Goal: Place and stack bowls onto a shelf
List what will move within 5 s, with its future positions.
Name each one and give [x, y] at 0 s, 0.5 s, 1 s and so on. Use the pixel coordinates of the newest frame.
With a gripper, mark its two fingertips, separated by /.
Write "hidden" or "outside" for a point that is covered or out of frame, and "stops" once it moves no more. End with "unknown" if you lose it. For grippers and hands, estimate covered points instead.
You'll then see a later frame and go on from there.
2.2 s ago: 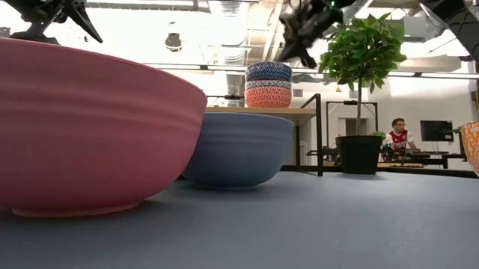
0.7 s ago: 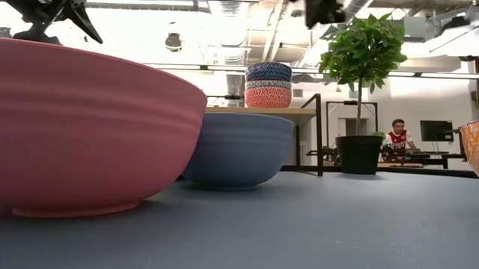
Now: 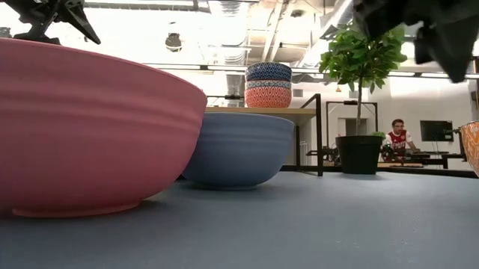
orange patterned bowl: [478, 152] [478, 152] [478, 150] [457, 108] [354, 32] [282, 29] [270, 46] [271, 52] [272, 58] [272, 61] [271, 64]
robot's right gripper: [463, 61]/[460, 82] outside outside outside [356, 35]/[357, 36] [284, 34]/[284, 35] [281, 56]/[281, 57] [289, 64]/[290, 64] [287, 67]/[288, 68] [285, 64]/[287, 66] [284, 64]/[287, 67]

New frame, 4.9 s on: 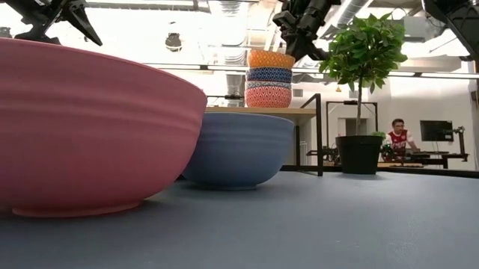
robot's left gripper: [86, 64]/[102, 46] [86, 64]/[102, 46] [86, 64]/[101, 45] [86, 64]/[102, 46] [86, 64]/[102, 46] [86, 63]/[102, 45] [110, 49]/[121, 26] [118, 105]/[135, 92] [127, 38]/[141, 14] [103, 36]/[116, 12] [90, 37]/[101, 14]
robot's right gripper: [284, 64]/[287, 67] [280, 62]/[287, 69] [280, 46]/[285, 52] [290, 60]/[294, 64] [284, 65]/[289, 69] [280, 58]/[286, 63] [278, 23]/[285, 31] outside/[292, 8] [229, 56]/[236, 66] [203, 121]/[215, 128] [192, 118]/[206, 124]

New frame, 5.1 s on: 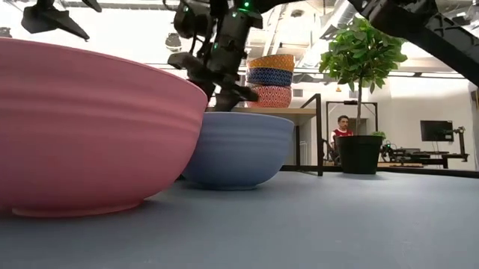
green bowl: hidden hidden hidden hidden hidden [185, 47] [201, 47] [209, 54] [209, 70] [208, 84] [208, 92]
light blue bowl: [232, 149] [233, 149] [234, 149] [245, 149] stops
robot's left gripper: [90, 38]/[100, 14] [89, 37]/[98, 13] [89, 37]/[99, 13] [89, 37]/[99, 13] [90, 37]/[99, 14] [90, 37]/[99, 14] [91, 38]/[102, 16] [91, 39]/[104, 17] [97, 46]/[112, 26] [100, 48]/[116, 29] [100, 48]/[116, 29]
robot's right gripper: [199, 122]/[213, 127] [203, 148]/[213, 150] [192, 143]/[202, 146] [194, 144]/[195, 144] [196, 74]/[196, 74] [211, 49]/[211, 49] [223, 52]/[223, 52] [231, 62]/[231, 62] [224, 79]/[224, 79] [228, 83]/[229, 83] [223, 78]/[226, 80]

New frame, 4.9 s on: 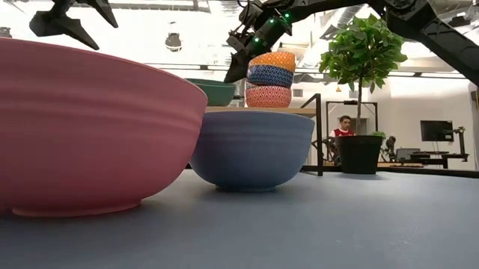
light blue bowl: [249, 149] [249, 149] [249, 149] [249, 149] [245, 145] [228, 123] [204, 37] [198, 18] [206, 58] [211, 69] [207, 82]
pink bowl: [71, 126] [71, 126] [71, 126] [71, 126] [60, 120] [7, 90] [26, 117] [20, 128] [4, 120] [7, 129] [7, 129]
robot's left gripper: [100, 48]/[116, 29] [101, 48]/[115, 29] [95, 47]/[100, 27] [91, 50]/[93, 31] [81, 55]/[82, 39] [81, 55]/[81, 40] [82, 56]/[82, 40] [82, 56]/[87, 41] stops
robot's right gripper: [225, 80]/[227, 82] [223, 58]/[228, 62] [239, 16]/[241, 27] [229, 83]/[228, 94] [228, 133]/[225, 140] [236, 138]/[236, 139] [219, 53]/[219, 53] [220, 28]/[220, 28] [223, 69]/[224, 70] [228, 80]/[229, 81] [221, 71]/[226, 76]

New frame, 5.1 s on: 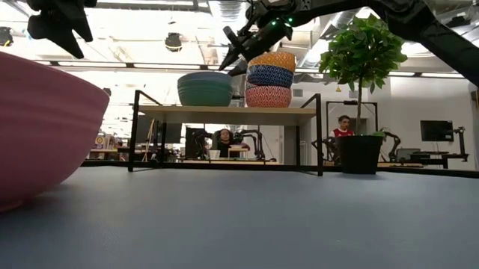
red bowl: hidden hidden hidden hidden hidden [81, 102] [118, 61] [155, 21] [174, 3] [179, 0] [181, 0]
robot's left gripper: [83, 57]/[91, 42] [82, 57]/[88, 42] [34, 89]/[31, 71] [7, 128]/[6, 118] outside [49, 91]/[49, 91] [114, 34]/[114, 34] outside outside outside outside
robot's right gripper: [219, 68]/[225, 74] [217, 17]/[222, 27] [199, 0]/[205, 11] [206, 9]/[212, 19] [211, 14]/[218, 24] [212, 17]/[220, 27] outside/[208, 2] outside outside outside outside

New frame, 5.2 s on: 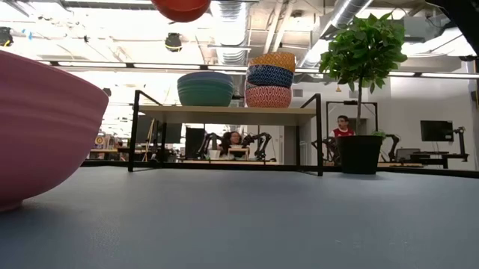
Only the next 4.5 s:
red bowl: [181, 0] [180, 0] [187, 6] [198, 20] [204, 40] [208, 56] [209, 66] [210, 75] [210, 81] [210, 79]
robot's right gripper: outside outside [211, 4]/[211, 5] [229, 29]/[230, 30] [233, 52]/[234, 52] [227, 68]/[228, 69] [228, 69]/[231, 72] [225, 51]/[232, 58] [220, 62]/[224, 66] [226, 71]/[230, 75]

